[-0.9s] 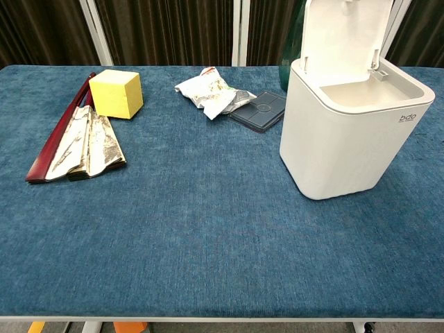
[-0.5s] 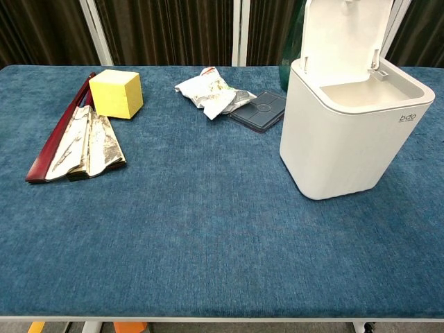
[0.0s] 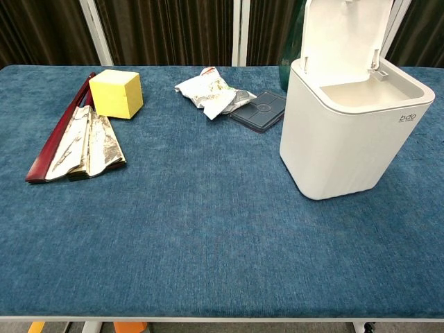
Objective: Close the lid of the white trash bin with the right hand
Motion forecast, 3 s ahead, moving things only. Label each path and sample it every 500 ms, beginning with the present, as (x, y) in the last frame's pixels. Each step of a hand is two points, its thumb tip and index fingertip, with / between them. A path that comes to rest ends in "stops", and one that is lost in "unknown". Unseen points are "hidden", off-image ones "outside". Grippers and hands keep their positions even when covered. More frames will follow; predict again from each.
white trash bin lid: (345, 37) (345, 37) (344, 37) (348, 36) (362, 43) (361, 72) (358, 79)
right robot hand: outside outside outside (385, 24)/(361, 1) (409, 41)/(352, 18) (436, 92)/(354, 42) (435, 115)/(349, 52)

